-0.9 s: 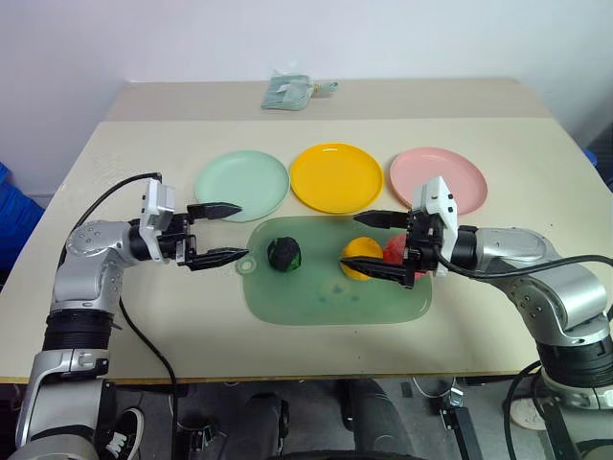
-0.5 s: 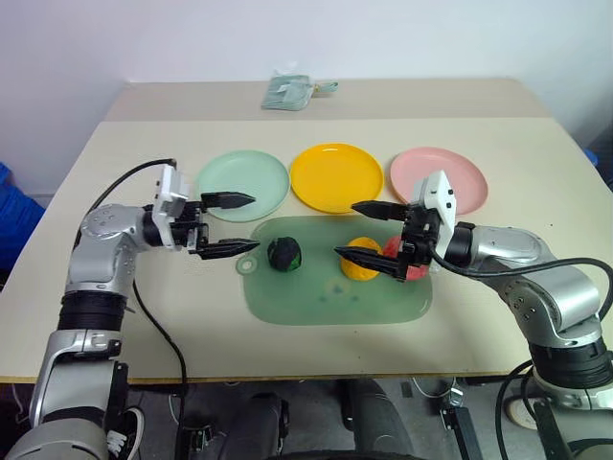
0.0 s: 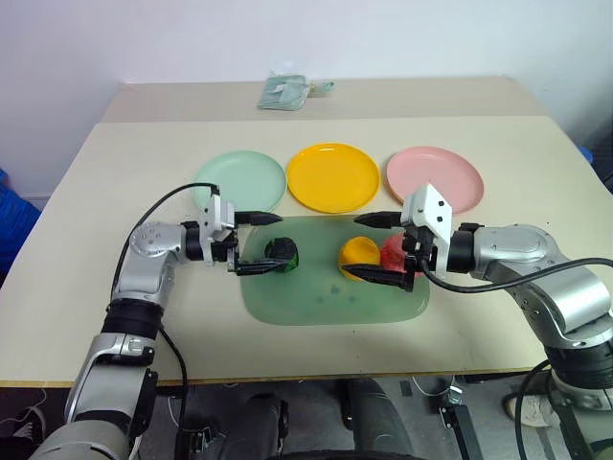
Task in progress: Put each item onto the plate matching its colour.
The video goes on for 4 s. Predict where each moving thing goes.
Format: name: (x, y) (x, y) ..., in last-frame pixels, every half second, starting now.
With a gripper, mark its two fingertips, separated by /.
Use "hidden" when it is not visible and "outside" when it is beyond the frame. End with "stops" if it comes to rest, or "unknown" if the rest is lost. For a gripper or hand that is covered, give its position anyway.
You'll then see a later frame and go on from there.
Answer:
dark green toy vegetable: (284, 254) (289, 252) (235, 140) (211, 184) stops
yellow-orange citrus fruit: (361, 259) (361, 259) (361, 259) (361, 259) (357, 252) (337, 222) (317, 184) (309, 169) (309, 169)
left gripper: (284, 218)/(289, 262) (286, 240)/(289, 264) (226, 134)/(241, 150) (241, 154)/(267, 184) (252, 197)/(264, 238) (257, 208)/(266, 254) (260, 200)/(269, 246) (268, 207)/(274, 253) (273, 214)/(278, 260)
right gripper: (353, 219)/(340, 266) (349, 214)/(337, 262) (369, 169)/(344, 208) (355, 195)/(338, 239) (351, 218)/(339, 252) (348, 211)/(335, 242) (365, 205)/(347, 235) (388, 219)/(372, 251) (397, 228)/(383, 256)

